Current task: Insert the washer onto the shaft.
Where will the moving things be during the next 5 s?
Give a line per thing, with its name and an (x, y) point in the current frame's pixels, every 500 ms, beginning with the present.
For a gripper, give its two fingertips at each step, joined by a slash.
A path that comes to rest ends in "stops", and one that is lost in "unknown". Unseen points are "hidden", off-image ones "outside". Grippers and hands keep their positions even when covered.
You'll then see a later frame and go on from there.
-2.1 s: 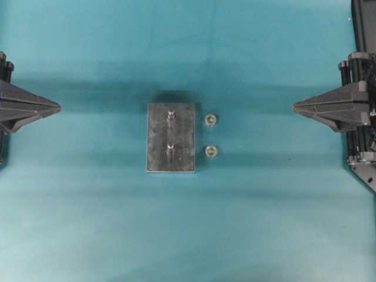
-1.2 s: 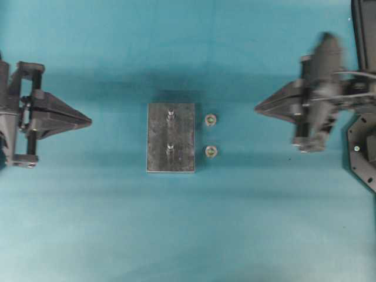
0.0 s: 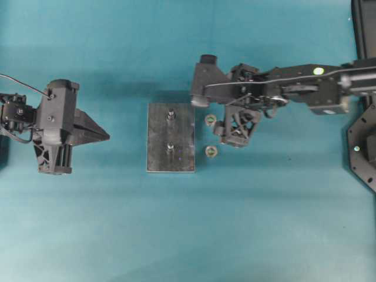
right gripper: (217, 109)/(216, 116) (211, 110)/(209, 122) (211, 113)/(208, 125) (211, 115)/(209, 126) (211, 115)/(208, 125) (204, 111)/(202, 121) (189, 107)/(187, 117) (179, 109)/(176, 119) (174, 110)/(172, 120) stops

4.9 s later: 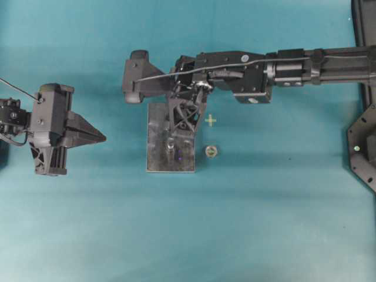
metal washer: (211, 151) (211, 151) (211, 151) (211, 151) (211, 151) (211, 151) (209, 148) (206, 143) (194, 143) (176, 144) (171, 145)
right gripper: (173, 111)/(170, 120) (172, 110)/(170, 121) (181, 116)/(180, 130) (203, 136)/(203, 151) (211, 145)/(211, 160) (211, 145)/(211, 160) (209, 142)/(209, 156) (206, 138)/(206, 150) (193, 137)/(194, 148) (176, 139)/(176, 150) (170, 140)/(171, 151)

